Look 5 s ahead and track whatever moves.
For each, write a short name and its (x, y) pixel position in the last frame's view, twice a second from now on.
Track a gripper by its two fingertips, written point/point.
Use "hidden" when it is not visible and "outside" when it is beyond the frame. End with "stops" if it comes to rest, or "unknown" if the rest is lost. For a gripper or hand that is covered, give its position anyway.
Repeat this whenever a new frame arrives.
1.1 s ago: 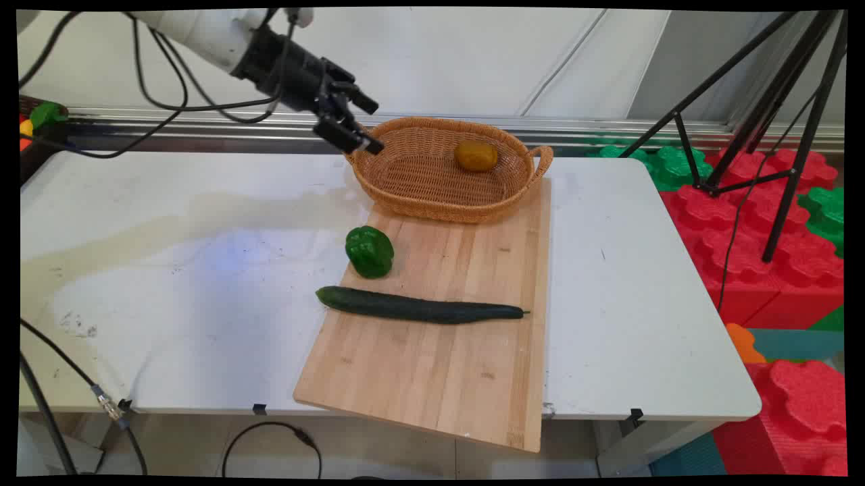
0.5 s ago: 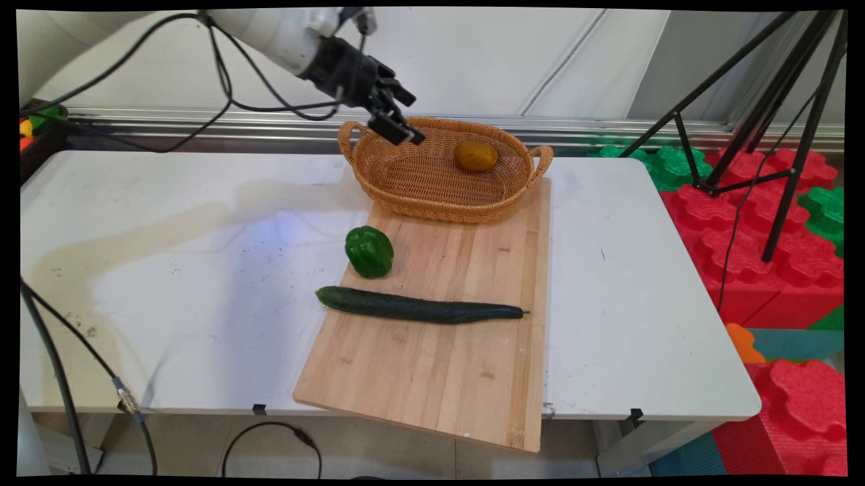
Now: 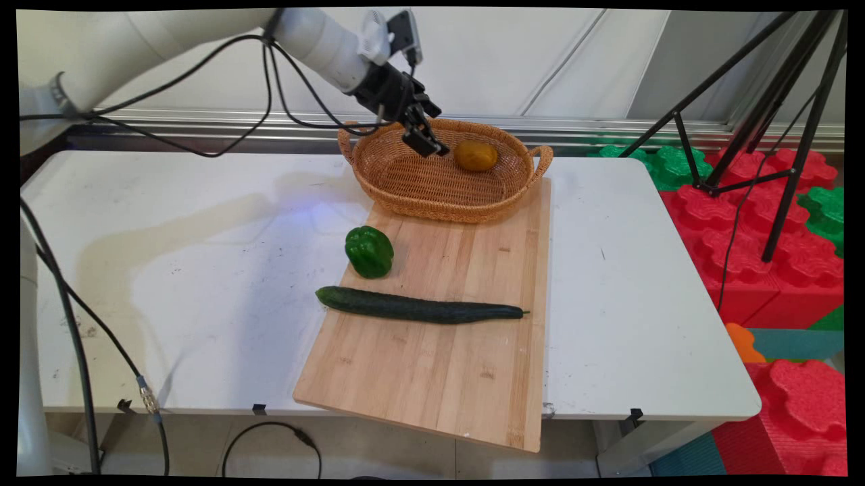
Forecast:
yellow-brown potato: (476, 155) (476, 155) (476, 155) (476, 155) (476, 155) (476, 155) (477, 153) (470, 144) (449, 136) (423, 134) (403, 166)
robot gripper: (446, 153)/(438, 113) (461, 163)/(457, 124) (468, 169)/(467, 130) (473, 171)/(474, 134) (478, 171)/(479, 138) (483, 171)/(484, 141) (482, 169)/(481, 139) (474, 160)/(472, 130) (453, 154)/(452, 121) (427, 155)/(424, 121) (405, 188)/(403, 150)

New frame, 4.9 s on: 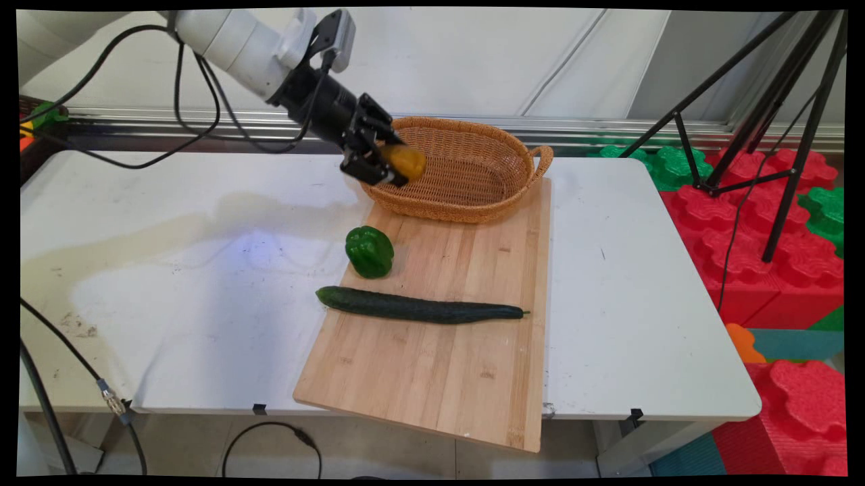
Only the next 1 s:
yellow-brown potato: (401, 161) (413, 204) (438, 240)
robot gripper: (404, 182)/(401, 144) (415, 225)/(415, 189) (442, 261)/(441, 224)

